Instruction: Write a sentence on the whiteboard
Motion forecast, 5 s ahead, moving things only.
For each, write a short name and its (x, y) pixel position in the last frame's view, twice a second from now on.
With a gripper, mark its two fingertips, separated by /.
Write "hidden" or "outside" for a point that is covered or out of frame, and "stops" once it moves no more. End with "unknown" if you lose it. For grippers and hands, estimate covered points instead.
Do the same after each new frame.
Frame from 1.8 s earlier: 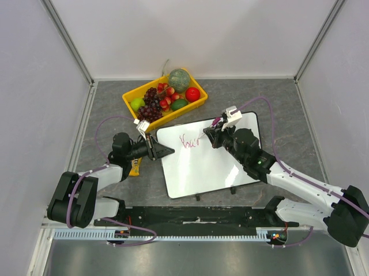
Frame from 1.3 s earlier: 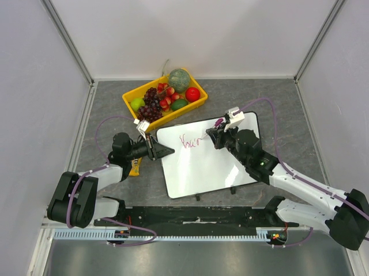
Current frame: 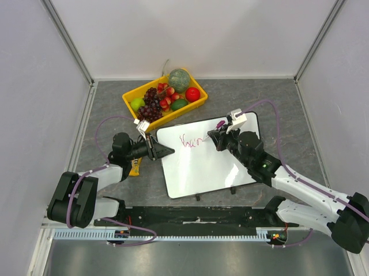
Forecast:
white marker with magenta cap: (214, 131) (214, 131) (216, 129) (215, 129) (215, 130) (215, 133) (216, 132) (218, 131) (220, 131) (221, 131) (225, 127)
robot's right gripper: (211, 131)/(211, 131) (211, 131)/(211, 131) (214, 129)/(214, 129) (212, 129)/(212, 129) (211, 131)/(211, 131) (213, 134)/(213, 134) (214, 132)/(214, 132) (216, 131)/(216, 131) (218, 130)/(218, 130) (218, 131)/(218, 131) (222, 127)/(222, 127)

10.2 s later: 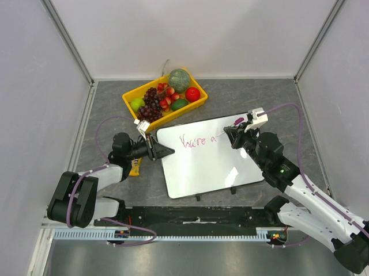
white marker with magenta cap: (230, 128) (229, 125) (232, 122) (234, 121) (234, 123) (234, 125) (234, 127) (235, 129) (235, 127) stops
robot's right gripper: (227, 127)/(227, 127) (226, 125)/(226, 125) (232, 121)/(232, 121) (231, 121)/(231, 121) (231, 126)/(231, 126) (230, 125)/(230, 125) (230, 126)/(230, 126) (231, 130)/(231, 130) (233, 126)/(233, 126) (233, 126)/(233, 126) (235, 130)/(235, 130)

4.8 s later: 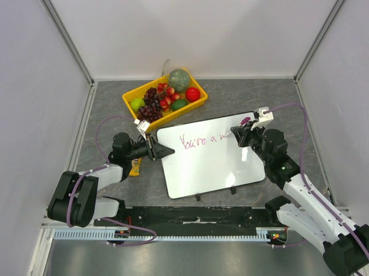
robot's right gripper: (234, 127)/(234, 127) (235, 130)/(235, 130) (235, 125)/(235, 125) (234, 124)/(234, 124) (236, 122)/(236, 122) (236, 124)/(236, 124) (237, 125)/(237, 125) (237, 128)/(237, 128) (238, 125)/(238, 125) (236, 122)/(236, 122) (238, 121)/(238, 121)

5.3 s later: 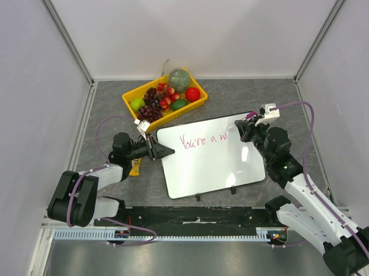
robot's right gripper: (238, 121)/(238, 121) (238, 123)/(238, 123) (239, 125)/(239, 125) (239, 129)/(239, 129) (238, 128)/(238, 128) (239, 125)/(239, 125) (239, 122)/(239, 122) (241, 123)/(241, 123) (241, 127)/(241, 127) (243, 123)/(243, 123) (242, 121)/(242, 121)

